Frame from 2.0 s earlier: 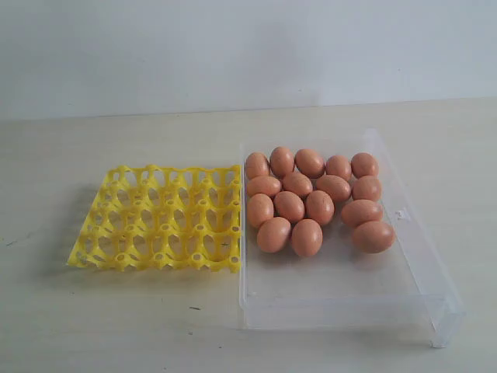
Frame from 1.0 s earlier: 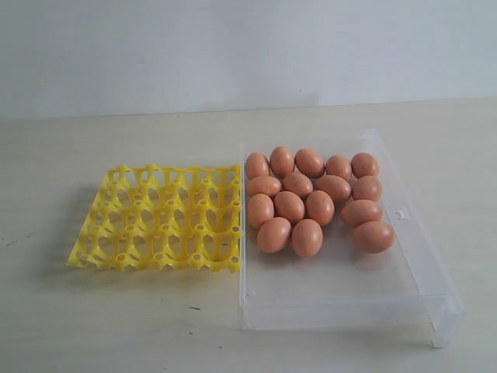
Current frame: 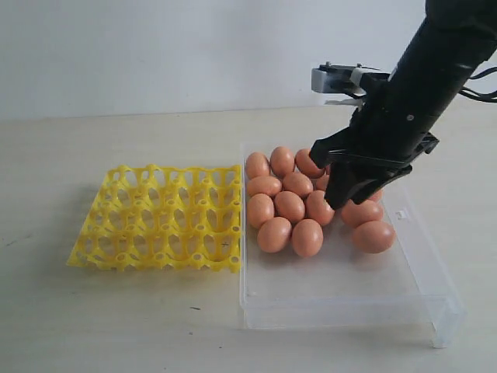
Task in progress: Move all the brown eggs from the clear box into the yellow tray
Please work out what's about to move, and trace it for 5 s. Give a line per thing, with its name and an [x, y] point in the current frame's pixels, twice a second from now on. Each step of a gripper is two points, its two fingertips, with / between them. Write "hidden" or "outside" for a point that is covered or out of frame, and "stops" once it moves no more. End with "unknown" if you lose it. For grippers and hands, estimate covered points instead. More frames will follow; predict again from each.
brown egg: [362, 213] [362, 213] [362, 213] [360, 214] [352, 218] [344, 222] [336, 223] [329, 221] stops
brown egg: [307, 238] [307, 238] [307, 238] [307, 238] [306, 238] [305, 238] [302, 237] [298, 236] stops
brown egg: [373, 237] [373, 237] [373, 237] [369, 239] [350, 250] [331, 261] [321, 263] [317, 259] stops
robot's right gripper: [330, 203]/[353, 198] [290, 172]/[330, 173] [294, 187]/[330, 184] [299, 200]/[332, 196] [299, 208]/[331, 203] [297, 214]/[327, 209] [292, 198]/[320, 192] [109, 89]/[152, 74] [73, 146]/[109, 134] [92, 159]/[125, 148] [99, 162]/[130, 154]

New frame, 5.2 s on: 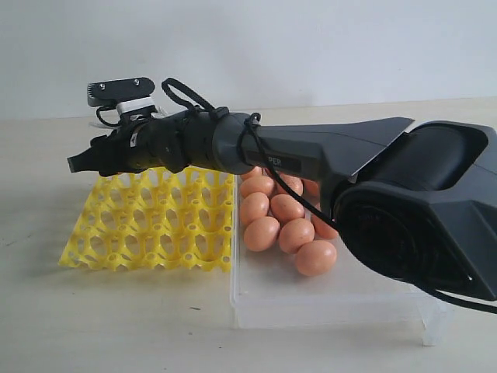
brown egg: [326, 220] [326, 220] hidden [326, 220] [326, 220] [326, 220] [326, 220] [326, 221] [308, 209] [261, 176] [215, 142]
robot's right gripper: [96, 157]/[128, 149] [102, 166]/[133, 158] [104, 170]/[134, 162] [96, 159]/[134, 149] [105, 146]/[117, 141] [136, 118]/[136, 117] [305, 145]/[321, 139] [301, 209]/[330, 204] [300, 219]/[334, 211] [302, 205]/[328, 197] [231, 103]/[263, 95]

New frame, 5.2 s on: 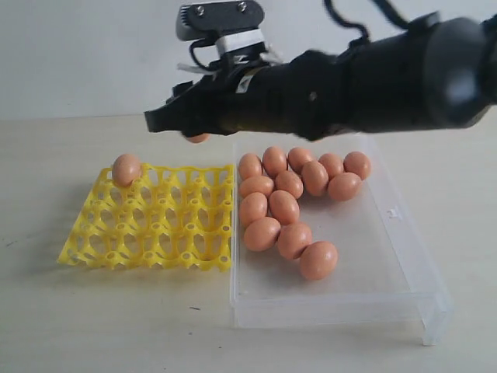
brown egg: [196, 129] hidden [156, 148] [160, 166] [158, 163] [156, 167] stops
robot's right gripper: [172, 109]/[206, 101] [127, 139]/[159, 134] [134, 134]/[164, 129] [142, 154]/[170, 148] [139, 149]/[167, 143] [131, 140]/[166, 133] [172, 152]/[209, 134] [334, 183]/[370, 180] [284, 224]/[325, 223] [289, 221]/[333, 220] [284, 219]/[319, 221]

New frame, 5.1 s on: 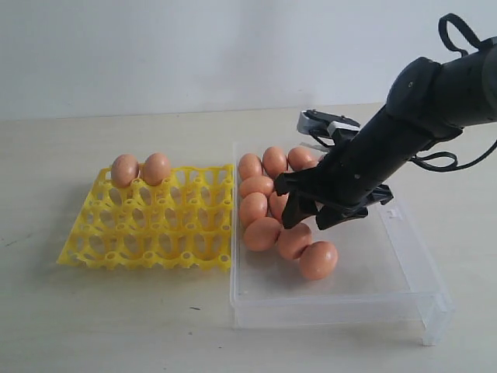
brown egg: [294, 240] [299, 235] [298, 234] [305, 229] [306, 229] [309, 233] [324, 241] [302, 234] [299, 233] [302, 239] [305, 247]
brown egg: [318, 260] [318, 260] [315, 257] [311, 254] [312, 254] [314, 260] [314, 291] [302, 290] [282, 287] [259, 286] [254, 287]
robot's right gripper: [283, 222]/[317, 224] [279, 244]/[318, 247] [281, 238]/[319, 242] [284, 216]/[321, 223] [283, 220]/[318, 228] [284, 225]/[316, 229] [314, 200]/[314, 200] [282, 205]/[316, 197] [274, 234]/[307, 226] [275, 233]/[305, 227] [293, 198]/[293, 198]

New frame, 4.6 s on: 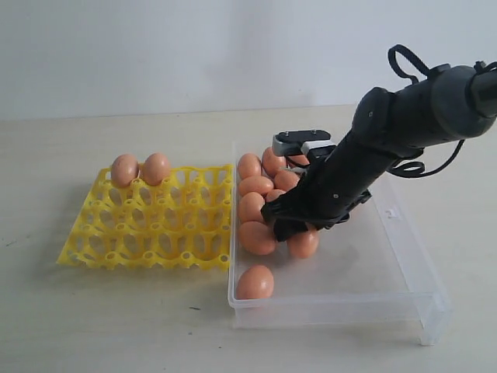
brown egg: [281, 205] [281, 205] [281, 205] [281, 205] [281, 204] [281, 188] hidden hidden hidden hidden [180, 168]
brown egg: [302, 240] [304, 248] [302, 252] [309, 250] [293, 251] [284, 260] [280, 266] stops
robot's right gripper: [276, 235]/[306, 228] [295, 189]/[295, 189] [268, 193]/[297, 180] [265, 201]/[293, 189] [257, 196]/[283, 184] [260, 212]/[284, 201] [173, 73]/[209, 68] [151, 134]/[180, 128] [159, 153]/[187, 146] [162, 158]/[190, 152] [158, 153]/[191, 145]

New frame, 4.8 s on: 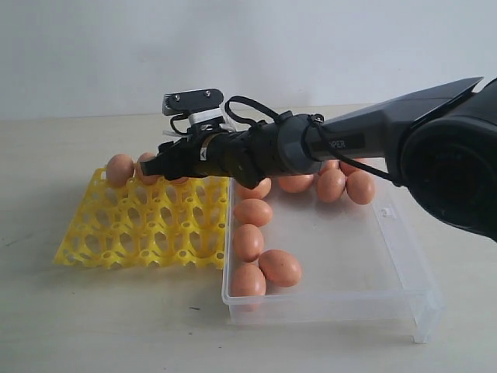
brown egg: [325, 164] [325, 164] [325, 164] [325, 164] [327, 165] [328, 165] [328, 165] hidden hidden hidden [212, 163]
robot's right gripper: [160, 159]/[192, 152] [166, 133]/[198, 127] [283, 152]/[298, 143] [316, 154]/[350, 153] [312, 179]/[344, 182] [311, 183]/[341, 186] [309, 195]/[336, 194] [292, 195]/[318, 190] [186, 119]/[214, 110] [191, 144]/[218, 136] [192, 148]/[219, 140]

